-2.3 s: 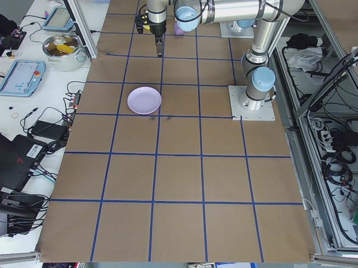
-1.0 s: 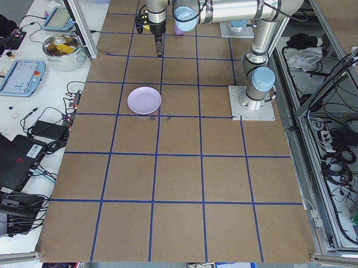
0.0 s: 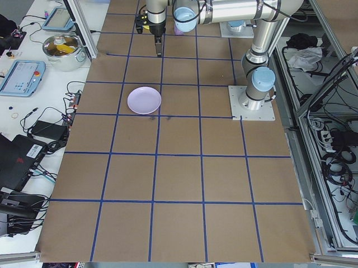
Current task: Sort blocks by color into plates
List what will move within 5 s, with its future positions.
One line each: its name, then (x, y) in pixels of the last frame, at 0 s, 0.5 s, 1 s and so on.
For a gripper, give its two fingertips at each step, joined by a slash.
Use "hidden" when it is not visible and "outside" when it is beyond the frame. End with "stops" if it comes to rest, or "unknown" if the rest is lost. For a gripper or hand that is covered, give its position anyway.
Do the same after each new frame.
right gripper: outside outside outside outside outside outside outside outside (156, 20)/(156, 16) (163, 20)/(163, 16) (173, 22)/(173, 17)

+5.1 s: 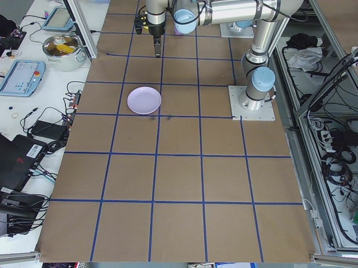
purple block: (179, 29) (179, 29) (179, 29) (179, 30) (177, 34) (178, 42) (179, 53) (178, 57) (177, 60) stops
left gripper: (158, 58)/(158, 54) (158, 58)/(158, 54) (158, 58)/(158, 54) (158, 58)/(158, 54) (158, 58)/(158, 55) (158, 59)/(158, 55) (159, 59)/(159, 56) (160, 59)/(160, 56) (161, 60)/(161, 56) (166, 57)/(166, 54) (174, 53)/(175, 49)
right gripper: (175, 22)/(175, 17) (177, 27)/(177, 22) (179, 31)/(179, 26) (179, 32)/(178, 28) (178, 36)/(177, 32) (179, 45)/(177, 40) (180, 50)/(178, 46) (178, 43)/(177, 39) (177, 35)/(175, 31) (176, 31)/(175, 27) outside

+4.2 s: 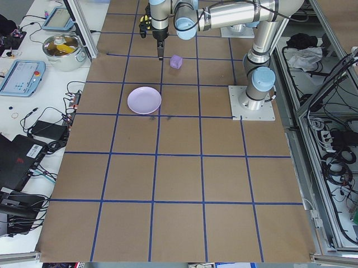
purple block: (176, 62) (176, 62) (176, 62) (176, 62) (176, 62) (176, 62) (175, 62) (171, 60) (161, 69) (149, 82) (146, 93)
left gripper: (161, 60)/(161, 56) (170, 55)/(170, 52) (175, 53)/(176, 50) (173, 58)/(174, 54) (174, 60)/(175, 56) (174, 63)/(176, 58) (174, 64)/(176, 59) (171, 62)/(172, 57) (161, 71)/(162, 67) (149, 85)/(150, 80) (146, 95)/(147, 90)

